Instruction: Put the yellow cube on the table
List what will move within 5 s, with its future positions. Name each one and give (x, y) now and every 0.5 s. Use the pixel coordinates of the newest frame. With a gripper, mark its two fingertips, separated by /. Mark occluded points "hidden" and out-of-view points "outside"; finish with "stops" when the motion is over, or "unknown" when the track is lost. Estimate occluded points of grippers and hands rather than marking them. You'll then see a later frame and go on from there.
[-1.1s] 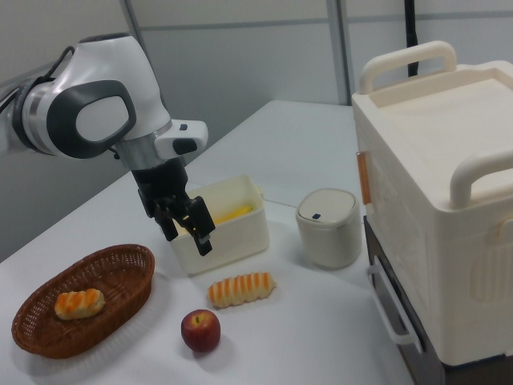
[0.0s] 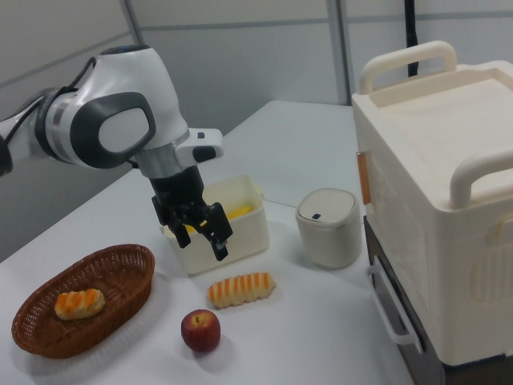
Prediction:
gripper: (222, 257)/(188, 245) (228, 258)/(198, 245) (230, 260)/(201, 246) (298, 294)/(254, 279) outside outside outside outside outside (371, 371)/(334, 366) (305, 308)/(275, 302)

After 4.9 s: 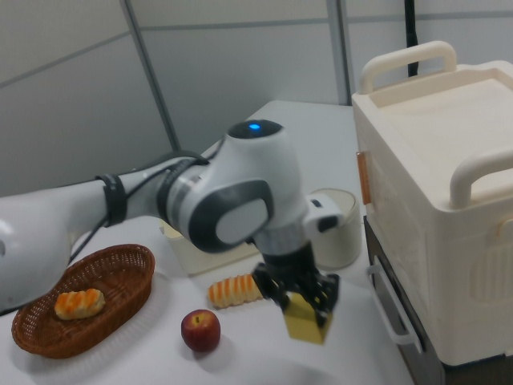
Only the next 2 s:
yellow cube: (309, 316) (297, 314) (286, 313) (275, 311) (274, 311)
gripper: (323, 324)/(292, 317) (278, 292)/(247, 284) (276, 290)/(238, 279) (241, 265)/(212, 255) (202, 256)/(174, 243)

